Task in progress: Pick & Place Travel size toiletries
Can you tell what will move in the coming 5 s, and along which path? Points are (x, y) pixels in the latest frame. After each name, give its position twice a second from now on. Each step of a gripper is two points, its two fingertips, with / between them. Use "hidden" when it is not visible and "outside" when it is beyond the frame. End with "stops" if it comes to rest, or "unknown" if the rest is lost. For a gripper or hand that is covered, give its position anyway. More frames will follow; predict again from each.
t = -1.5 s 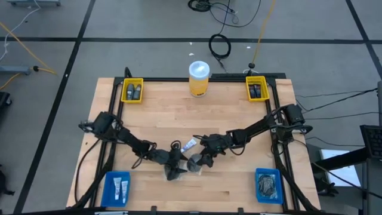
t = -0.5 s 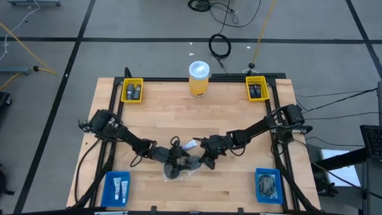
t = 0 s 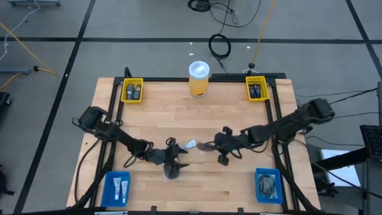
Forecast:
black shower cap in clear wrapper: (205, 147) (206, 144) (207, 142) (204, 146) (203, 150) (206, 152) (208, 153) (225, 166) (252, 181) (267, 185) (268, 185)
robot's left gripper: (189, 153)/(190, 165) (200, 137)/(202, 149) (203, 139)/(203, 143) (201, 144)/(201, 145) (201, 148)/(200, 149) (205, 148)/(204, 148) (205, 148)/(204, 148) (203, 139)/(200, 146) (202, 134)/(201, 147) (204, 129)/(203, 140) (203, 129)/(203, 140)
robot's right gripper: (212, 149)/(212, 148) (215, 142)/(215, 142) (213, 143)/(213, 142) (220, 159)/(220, 150) (220, 147)/(220, 143) (213, 154)/(211, 150) (209, 151)/(209, 150) (224, 164)/(224, 164) (263, 184)/(263, 183) (274, 182)/(273, 182) (273, 182)/(272, 181)

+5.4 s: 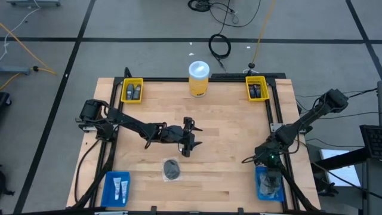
small white toothpaste tube: (188, 146) (188, 146) (188, 146) (188, 146) (188, 146) (188, 146) (188, 146) (188, 146) (188, 146) (181, 152) (169, 163)
robot's left gripper: (203, 130)/(202, 141) (203, 132)/(203, 143) (203, 133)/(202, 144) (204, 133)/(202, 144) (203, 132)/(202, 143) (182, 124)/(185, 135) (157, 138)/(162, 147) (167, 148)/(170, 158) (180, 142)/(183, 152) (187, 147)/(190, 154) (183, 149)/(183, 151)
robot's right gripper: (272, 183)/(271, 179) (271, 185)/(271, 183) (264, 181)/(264, 179) (265, 181)/(267, 179) (238, 159)/(237, 155) (220, 138)/(221, 132) (198, 141)/(202, 131) (192, 135)/(195, 126) (191, 135)/(194, 126) (191, 140)/(193, 130) (192, 149)/(191, 139)

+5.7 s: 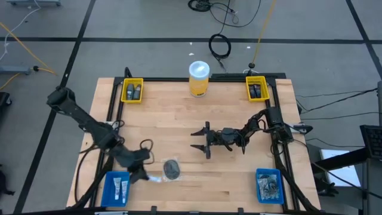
black shower cap in clear wrapper: (172, 170) (172, 170) (172, 170) (172, 170) (172, 170) (172, 170) (173, 170) (174, 170) (175, 170) (178, 168) (181, 166)
small white toothpaste tube: (153, 178) (128, 190) (113, 189) stops
robot's left gripper: (150, 177)/(150, 179) (122, 197)/(123, 198) (104, 186)/(106, 188) (111, 181)/(113, 182) (118, 180)/(121, 181) (117, 180)/(122, 181) (140, 157)/(144, 161) (162, 166)/(162, 171) (172, 173)/(172, 174) (178, 167)/(178, 168) (182, 165)/(182, 165)
robot's right gripper: (191, 145)/(191, 135) (186, 144)/(186, 134) (184, 144)/(184, 134) (184, 144)/(184, 135) (184, 144)/(184, 134) (184, 144)/(184, 134) (184, 144)/(184, 134) (181, 156)/(180, 148) (181, 165)/(183, 159) (182, 168)/(182, 162) (182, 168)/(181, 160)

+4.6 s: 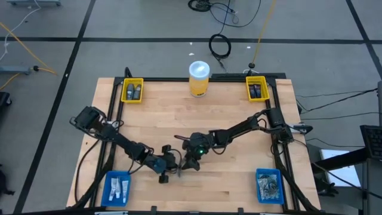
black shower cap in clear wrapper: (178, 168) (182, 165) (183, 167) (184, 167) (187, 164) (191, 160) (196, 158) (238, 171) (261, 178) (263, 181) (265, 183)
robot's left gripper: (178, 167)/(178, 167) (182, 163)/(182, 164) (177, 160)/(177, 161) (167, 162)/(167, 162) (181, 168)/(181, 169) (187, 166)/(187, 166) (186, 166)/(186, 168) (192, 157)/(192, 158) (197, 147)/(197, 147) stops
robot's right gripper: (182, 168)/(182, 162) (182, 167)/(181, 160) (181, 167)/(181, 159) (186, 158)/(187, 150) (195, 164)/(197, 159) (193, 160)/(195, 157) (196, 157)/(196, 157) (244, 171)/(244, 170) (264, 181)/(265, 180) (266, 184)/(268, 183) (267, 186)/(269, 185)

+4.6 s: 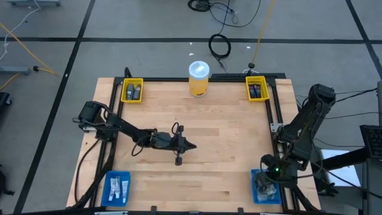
black shower cap in clear wrapper: (263, 182) (266, 183) (266, 185) (267, 184) (268, 184) stops
robot's left gripper: (197, 147)/(197, 147) (197, 147)/(197, 147) (197, 148)/(197, 149) (197, 148)/(197, 149) (197, 148)/(197, 149) (197, 148)/(197, 149) (197, 149)/(197, 150) (195, 146)/(195, 147) (196, 134)/(196, 136) (194, 129)/(195, 130) (176, 110)/(176, 111)
robot's right gripper: (265, 185)/(266, 184) (267, 186)/(268, 185) (266, 190)/(271, 188) (275, 194)/(280, 192) (268, 185)/(269, 184) (271, 187)/(272, 187) (250, 176)/(250, 176) (223, 139)/(223, 139) (230, 134)/(230, 134) (238, 132)/(238, 132) (240, 135)/(240, 135)

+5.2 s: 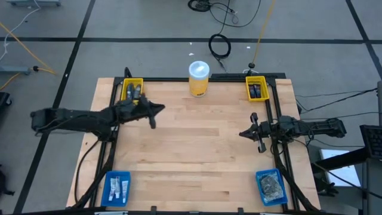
robot's left gripper: (166, 106)/(167, 107) (154, 108)/(154, 109) (150, 113)/(150, 114) (150, 114)/(150, 115) (150, 120)/(150, 121) (150, 122)/(150, 123) (147, 109)/(147, 110) stops

